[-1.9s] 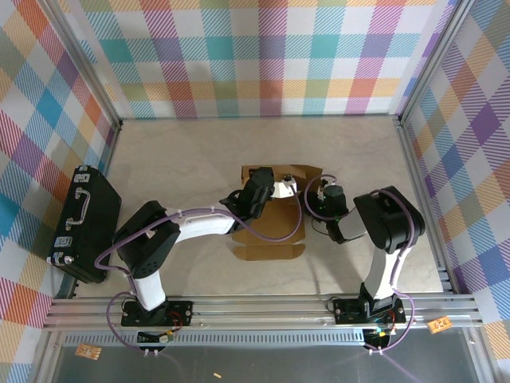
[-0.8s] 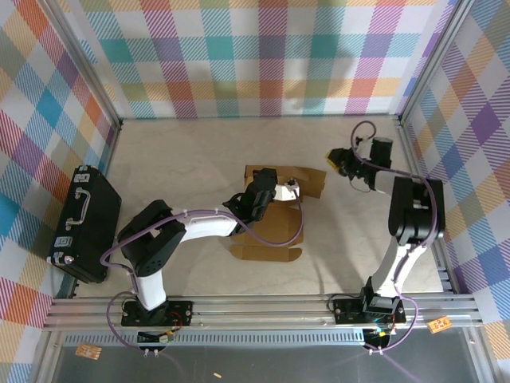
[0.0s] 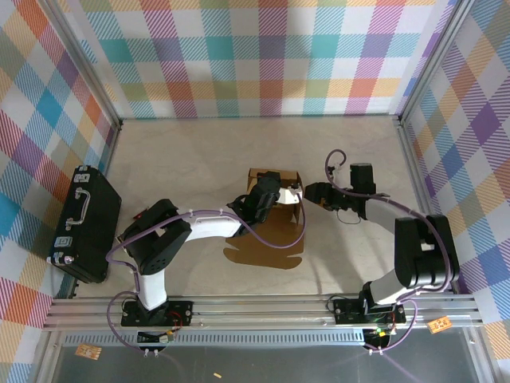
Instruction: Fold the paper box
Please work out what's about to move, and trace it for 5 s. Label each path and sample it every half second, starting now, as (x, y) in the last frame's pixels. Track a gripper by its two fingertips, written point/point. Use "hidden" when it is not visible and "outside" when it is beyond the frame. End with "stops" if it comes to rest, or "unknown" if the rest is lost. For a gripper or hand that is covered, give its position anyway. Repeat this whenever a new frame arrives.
brown cardboard box: (270, 217) (268, 220) (266, 223) (270, 225) (275, 225) (277, 226) (273, 226) (272, 227) (272, 226) stops
robot's left gripper: (277, 174)/(277, 175) (277, 176)/(277, 176) (275, 179)/(275, 179) (275, 179)/(275, 180) (272, 180)/(272, 180) (273, 172)/(281, 192) (234, 143)/(248, 147) (256, 182)/(261, 183) (213, 165)/(233, 169) (208, 219)/(225, 230) (234, 204)/(245, 212)
robot's right gripper: (301, 194)/(308, 198) (295, 209)/(302, 210) (287, 214)/(295, 211) (285, 208)/(294, 204) (288, 201)/(292, 199) (286, 196)/(288, 195) (277, 195)/(278, 194) stops

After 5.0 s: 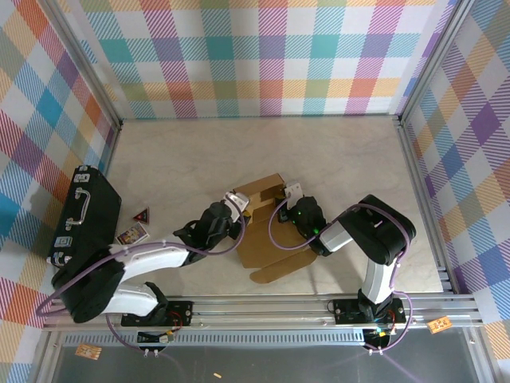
brown cardboard box: (268, 225) (263, 223) (262, 224) (263, 224) (263, 223) (264, 223) (262, 223) (257, 220) (251, 210) (248, 196) (245, 192)
robot's left gripper: (233, 204)/(245, 212) (237, 195)/(238, 196) (236, 194)/(238, 194) (236, 193)/(237, 193) (234, 194)/(235, 194) (235, 195)/(236, 195) (229, 201)/(238, 202) (233, 198)/(234, 198) (231, 198)/(233, 198) (228, 200)/(229, 199) (233, 223)/(235, 220)
robot's right gripper: (277, 196)/(278, 195) (281, 197)/(282, 197) (280, 199)/(282, 199) (273, 200)/(281, 197) (273, 196)/(280, 194) (278, 191)/(278, 191) (276, 194)/(277, 194) (274, 196)/(280, 195) (276, 206)/(299, 198) (312, 191)/(338, 190) (312, 203)/(338, 203)

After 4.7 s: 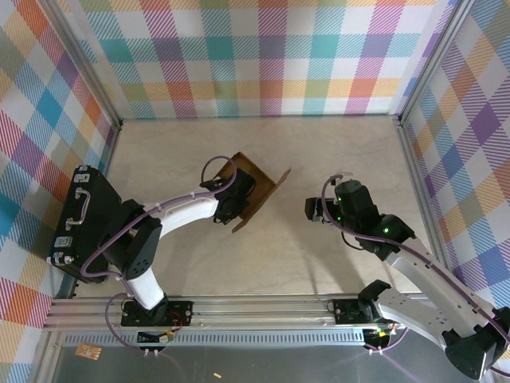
brown cardboard box: (248, 189) (244, 194) (240, 198) (241, 204) (255, 210) (295, 210) (290, 188) (286, 167) (286, 170) (287, 173) (280, 195)
robot's left gripper: (233, 209)/(234, 208) (228, 231)/(237, 215) (182, 194)/(190, 178) (205, 175)/(212, 170) (213, 216)/(220, 207) (226, 223)/(238, 212) (215, 186)/(233, 187) (256, 142)/(264, 150) (268, 149)/(275, 161) (273, 154)/(278, 165) (237, 201)/(248, 209)
robot's right gripper: (311, 202)/(336, 201) (312, 204)/(338, 203) (297, 215)/(320, 211) (280, 260)/(290, 255) (269, 245)/(285, 239) (306, 222)/(331, 221) (290, 172)/(316, 164) (306, 191)/(335, 185) (309, 196)/(337, 190) (308, 198)/(336, 192) (303, 208)/(328, 203)

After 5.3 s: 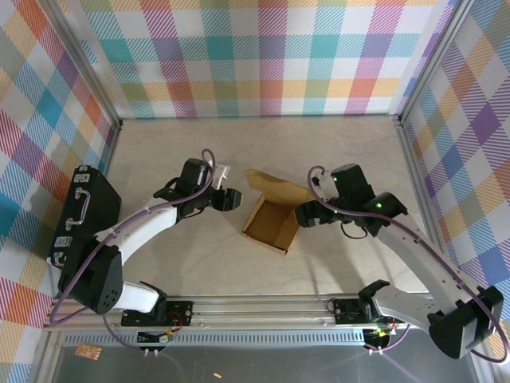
brown cardboard box: (276, 211) (271, 202) (271, 196) (272, 191) (273, 185) (279, 186) (283, 189) stops
robot's left gripper: (225, 193)/(239, 197) (233, 178)/(246, 191) (232, 164)/(246, 179) (235, 164)/(244, 175) (240, 173)/(241, 174) (242, 175)/(243, 176) (245, 180)/(245, 180) (245, 180)/(245, 181) (245, 181)/(246, 182) stops
robot's right gripper: (299, 214)/(322, 206) (292, 189)/(310, 180) (302, 192)/(321, 180) (306, 198)/(330, 191) (291, 228)/(313, 228) (293, 196)/(317, 193) (297, 196)/(310, 196) (299, 196)/(314, 195) (302, 196)/(321, 200) (296, 197)/(308, 200) (298, 212)/(309, 211)

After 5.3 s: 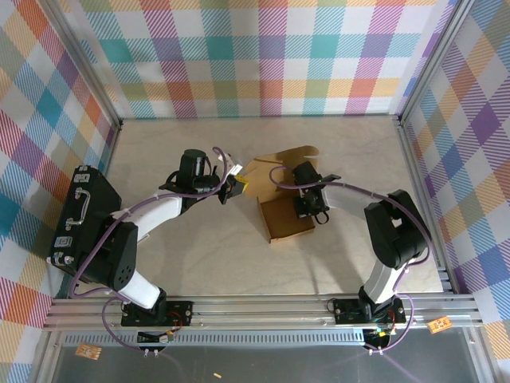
brown cardboard box: (282, 193) (281, 191) (280, 189) (280, 188) (282, 191) (283, 193) (279, 190) (271, 186) (264, 188) (262, 190) (264, 193)
robot's left gripper: (248, 183)/(248, 183) (245, 182)/(246, 183) (244, 181)/(244, 182) (245, 178)/(245, 178) (247, 180)/(247, 180) (247, 180)/(247, 180) (245, 173)/(246, 174) (248, 173)/(248, 173) (241, 174)/(241, 174) (240, 178)/(241, 178) (241, 197)/(242, 197)
robot's right gripper: (305, 210)/(306, 210) (301, 210)/(303, 210) (301, 206)/(302, 206) (298, 208)/(310, 204) (308, 186)/(328, 185) (310, 179)/(325, 169) (304, 173)/(307, 171) (296, 180)/(303, 179) (289, 184)/(296, 182) (282, 181)/(286, 181) (286, 199)/(291, 199)

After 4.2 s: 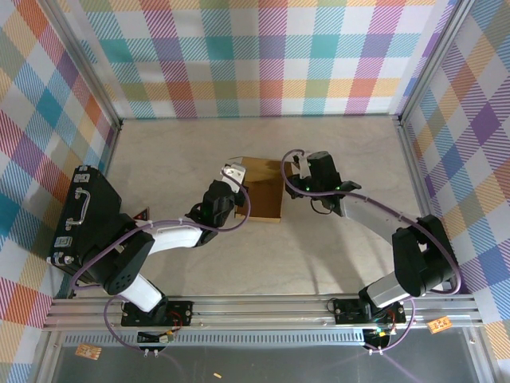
brown cardboard box: (261, 188) (263, 191) (264, 194) (266, 196) (269, 197) (269, 200) stops
robot's left gripper: (240, 174)/(241, 174) (241, 183)/(242, 183) (242, 199)/(242, 199) (243, 199)/(243, 199) (242, 197)/(248, 199) (230, 203)/(248, 212) (221, 207)/(241, 216) (218, 188)/(240, 186) (232, 202)/(246, 199) (222, 193)/(237, 190) (212, 198)/(224, 194)
robot's right gripper: (286, 183)/(289, 182) (280, 182)/(283, 182) (287, 207)/(295, 207) (304, 205)/(324, 203) (270, 181)/(277, 184) (274, 198)/(281, 200) (273, 203)/(281, 206) (277, 186)/(289, 188) (287, 198)/(294, 201) (286, 194)/(301, 196) (266, 241)/(268, 220)

